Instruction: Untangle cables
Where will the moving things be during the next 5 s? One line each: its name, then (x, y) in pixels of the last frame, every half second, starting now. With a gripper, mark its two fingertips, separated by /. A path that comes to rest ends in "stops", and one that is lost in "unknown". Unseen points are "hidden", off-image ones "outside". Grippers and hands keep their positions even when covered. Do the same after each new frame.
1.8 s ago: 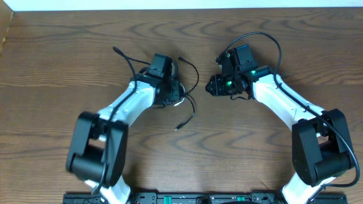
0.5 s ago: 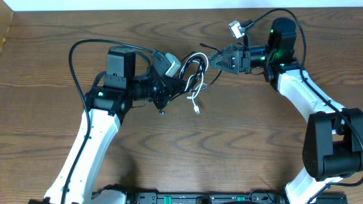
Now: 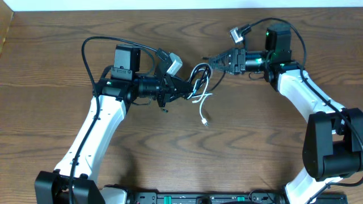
black cable: (196, 80) (200, 89) (189, 80) (172, 87) (184, 97) (190, 99) stops
white cable: (200, 88) (203, 92) (190, 83) (176, 89) (186, 97) (191, 98) stops
robot's left gripper: (193, 87)/(194, 88) (195, 86)/(195, 87) (183, 71)/(183, 71) (167, 76)/(168, 76) (160, 84)/(172, 69) (163, 77)/(170, 77) (173, 89)/(183, 90) (179, 94)/(180, 94) stops
robot's right gripper: (210, 62)/(211, 65) (231, 81)/(244, 85) (236, 80)/(250, 82) (215, 83)/(222, 81) (213, 86)/(222, 85) (216, 87)/(224, 88) (206, 96)/(217, 95) (204, 90)/(216, 88) (210, 101)/(212, 101) (187, 91)/(187, 91) (210, 73)/(211, 73)

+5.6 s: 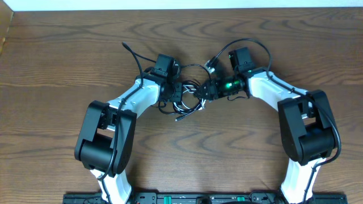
black cable: (188, 99) (187, 99) (186, 97) (183, 97) (180, 97) (180, 97) (180, 97) (180, 97) (176, 95) (172, 97) (170, 98)
white cable: (189, 98) (188, 98) (187, 99) (183, 99) (179, 100) (180, 101) (180, 101) (180, 102) (176, 102) (166, 106) (163, 106)
robot's left gripper: (175, 94)/(179, 95) (173, 94)/(180, 94) (167, 92)/(180, 93) (159, 93)/(173, 94) (155, 91)/(173, 94) (160, 92)/(177, 99) (161, 92)/(177, 99) (162, 92)/(177, 99) (160, 92)/(174, 97) (153, 91)/(169, 95) (151, 91)/(167, 95)
robot's right gripper: (194, 95)/(200, 93) (189, 101)/(192, 100) (191, 98)/(191, 98) (194, 90)/(194, 90) (196, 92)/(195, 87) (192, 102)/(192, 101) (172, 116)/(172, 114) (171, 114)/(171, 114) (169, 106)/(169, 106) (175, 101)/(175, 101) (198, 89)/(198, 88)

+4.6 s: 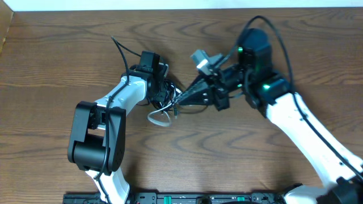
black cable: (171, 98) (170, 98) (173, 96) (191, 106) (191, 106) (191, 106) (191, 106) (191, 106) (191, 106) (191, 106) (187, 105)
white cable: (164, 108) (162, 106) (162, 101) (186, 107) (186, 107) (186, 107) (186, 107) (186, 107) (186, 107) (186, 107) (184, 105)
robot's left gripper: (152, 91)/(168, 95) (153, 94)/(168, 97) (165, 79)/(166, 80) (160, 79)/(174, 83) (165, 99)/(171, 98) (138, 92)/(139, 92) (122, 90)/(123, 90) stops
robot's right gripper: (180, 102)/(180, 102) (201, 89)/(199, 84) (201, 87)/(204, 78) (201, 84)/(208, 73) (212, 83)/(216, 80) (180, 110)/(183, 105) (175, 119)/(181, 110) (183, 116)/(190, 106) (181, 121)/(183, 113) (181, 123)/(181, 115) (181, 118)/(181, 118)

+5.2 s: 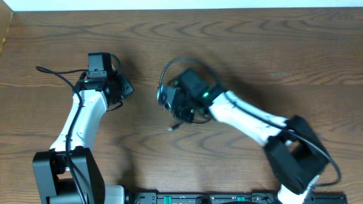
black cable: (186, 105) (183, 76) (180, 81) (180, 86) (181, 89) (183, 92) (184, 102) (178, 111) stops
white cable: (183, 104) (184, 70) (180, 80) (180, 82) (181, 81) (185, 84) (187, 94) (181, 101) stops
robot's left gripper: (123, 91)/(129, 87) (147, 82)/(153, 82) (156, 77)/(160, 78) (167, 79)/(168, 79) (182, 80)/(183, 81) (184, 83)/(187, 85) (172, 87)/(179, 88) (154, 86)/(163, 85) (159, 90)/(168, 89) (155, 95)/(163, 94) (157, 100)/(163, 98)
robot's right gripper: (173, 111)/(173, 111) (184, 69)/(184, 69) (181, 76)/(181, 76) (180, 78)/(180, 78) (179, 78)/(179, 78) (170, 80)/(174, 77) (176, 90)/(196, 81) (192, 88)/(214, 81) (211, 86)/(216, 86) (181, 89)/(186, 87) (175, 99)/(178, 98)

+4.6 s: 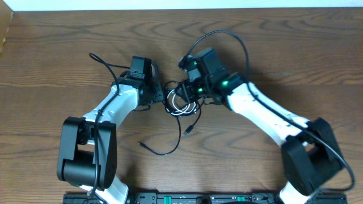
black cable: (178, 111) (178, 111) (176, 111) (174, 110) (176, 107) (181, 102) (175, 101) (173, 102) (173, 99) (172, 95) (171, 94)
white cable: (181, 101) (181, 103) (178, 102) (175, 101) (178, 98) (181, 93) (176, 91) (174, 92) (174, 90) (172, 88) (169, 88)
robot's left gripper: (155, 96)/(163, 94) (157, 100)/(164, 98) (158, 99)/(163, 98) (156, 98)/(159, 97) (159, 98)/(161, 97) (156, 96)/(162, 93) (162, 86)/(166, 83) (164, 84)/(165, 84) (159, 86)/(160, 86) (147, 80)/(147, 80) (146, 79)/(146, 79)
robot's right gripper: (176, 91)/(181, 89) (177, 103)/(179, 103) (172, 101)/(178, 99) (160, 104)/(166, 102) (164, 103)/(164, 103) (169, 95)/(169, 95) (164, 92)/(164, 92) (164, 93)/(164, 93) (183, 86)/(183, 86) (203, 91)/(203, 91) (245, 82)/(245, 82)

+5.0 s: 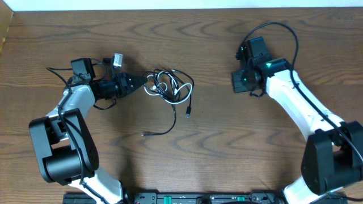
black cable: (171, 93) (171, 94) (171, 95) (170, 96) (168, 98) (165, 100) (155, 102) (157, 103) (172, 105) stops
white cable: (169, 88) (168, 88) (167, 88) (167, 89) (167, 91) (165, 93) (153, 95) (155, 96) (171, 99) stops
robot's left gripper: (146, 79)/(146, 79) (146, 80)/(147, 80) (144, 87)/(151, 83) (137, 83)/(143, 81) (155, 88)/(156, 87) (149, 95)/(151, 95) (134, 96)/(137, 95) (140, 91)/(140, 91) (157, 91)/(158, 91) (160, 90)/(161, 90) (160, 90)/(161, 90)
robot's right gripper: (242, 82)/(242, 82) (221, 72)/(230, 71) (210, 73)/(218, 71) (202, 67)/(207, 65) (193, 67)/(196, 65) (170, 83)/(176, 80) (176, 99)/(177, 99) (177, 99)/(180, 98) (180, 83)/(186, 79) (176, 87)/(181, 79) (180, 89)/(181, 87)

